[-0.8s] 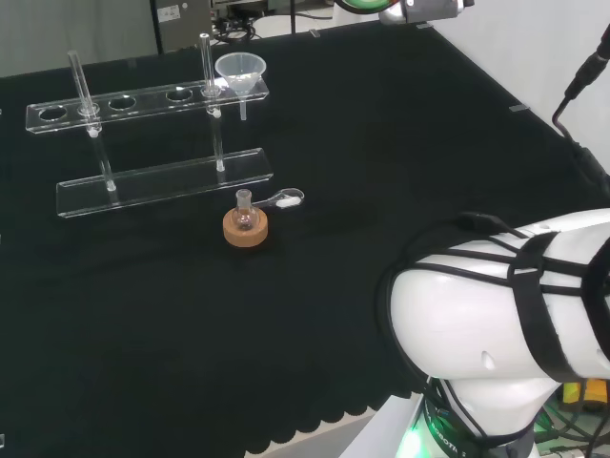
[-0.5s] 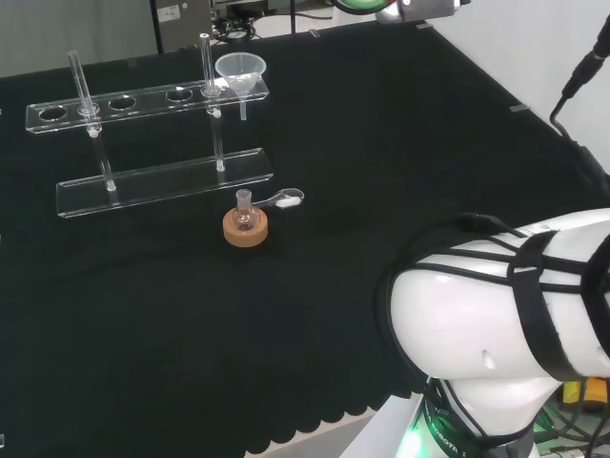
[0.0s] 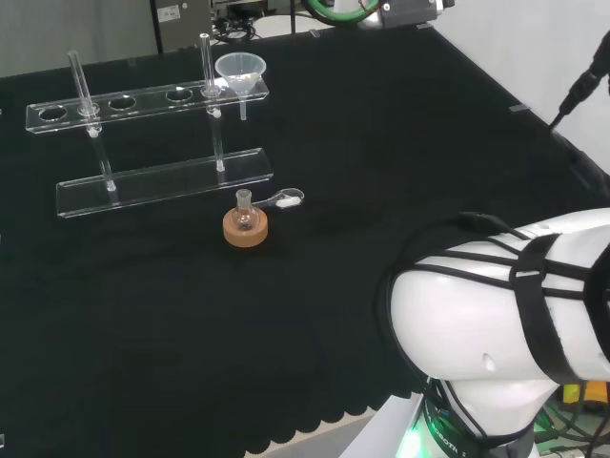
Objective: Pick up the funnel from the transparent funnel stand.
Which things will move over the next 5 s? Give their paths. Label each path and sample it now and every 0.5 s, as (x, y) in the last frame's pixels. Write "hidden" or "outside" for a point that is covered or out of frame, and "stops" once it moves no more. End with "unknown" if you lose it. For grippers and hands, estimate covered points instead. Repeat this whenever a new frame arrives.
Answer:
robot's hand: outside outside outside outside outside (286, 4) (257, 26) (247, 43) (253, 49) (250, 53) (238, 58)

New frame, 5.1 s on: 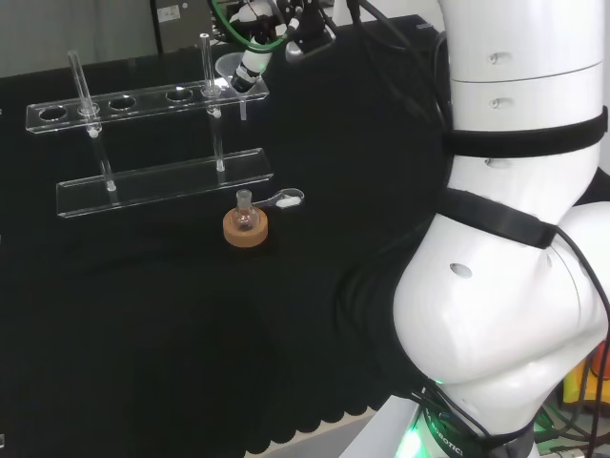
translucent plastic funnel: (241, 74) (241, 74) (241, 74) (241, 74) (241, 74) (241, 75) (242, 75) (241, 72) (240, 57) (247, 29) (252, 12)
robot's hand: (237, 59) (234, 63) (237, 65) (223, 71) (235, 70) (241, 73) (245, 79) (256, 76) (248, 66) (262, 29) (273, 10)

